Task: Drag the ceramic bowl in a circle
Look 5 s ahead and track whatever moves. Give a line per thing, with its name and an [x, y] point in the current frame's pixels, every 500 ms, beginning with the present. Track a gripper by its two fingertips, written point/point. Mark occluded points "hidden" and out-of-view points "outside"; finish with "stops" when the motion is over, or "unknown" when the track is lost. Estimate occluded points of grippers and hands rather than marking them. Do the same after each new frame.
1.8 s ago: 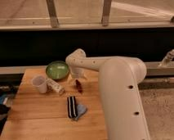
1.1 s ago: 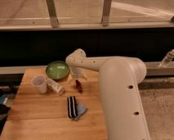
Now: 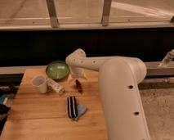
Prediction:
green ceramic bowl: [58, 71] [58, 71] [58, 71] [58, 71] [58, 71] [58, 71] [57, 71] [58, 71] [59, 73] [62, 76] [70, 77]
translucent plastic cup: [40, 84] [40, 84] [40, 84] [40, 84] [40, 84] [40, 84] [40, 84] [40, 84] [38, 85] [37, 87] [37, 87]
white plastic bottle: [55, 86] [55, 86] [55, 86] [55, 86] [55, 86] [55, 86] [55, 86] [55, 86] [54, 90] [53, 92] [53, 92]
robot's right gripper: [69, 83]/[85, 80] [69, 81]/[84, 77] [61, 72]/[76, 67] [59, 70]/[74, 66] [60, 73]/[75, 69] [61, 75]/[75, 71] [60, 75]/[74, 71] [63, 75]/[70, 73] [67, 74]/[68, 74] [71, 73]/[71, 72] [80, 73]/[81, 73]

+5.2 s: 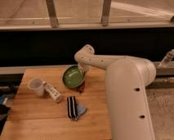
green ceramic bowl: [74, 77] [74, 74] [61, 75] [58, 80] [62, 79] [66, 77] [65, 77] [62, 84] [64, 84] [64, 80] [64, 82]
white plastic bottle: [53, 92] [53, 92] [53, 92] [49, 99] stops
robot's right gripper: [83, 72]/[84, 72] [83, 69]/[84, 68] [70, 70]/[71, 69] [66, 73]/[67, 72] [77, 75]/[78, 74] [80, 71]/[81, 70] [73, 70]/[74, 70] [68, 77]/[69, 76] [72, 76]/[73, 76] [69, 74]/[75, 70] [65, 77]/[78, 69]

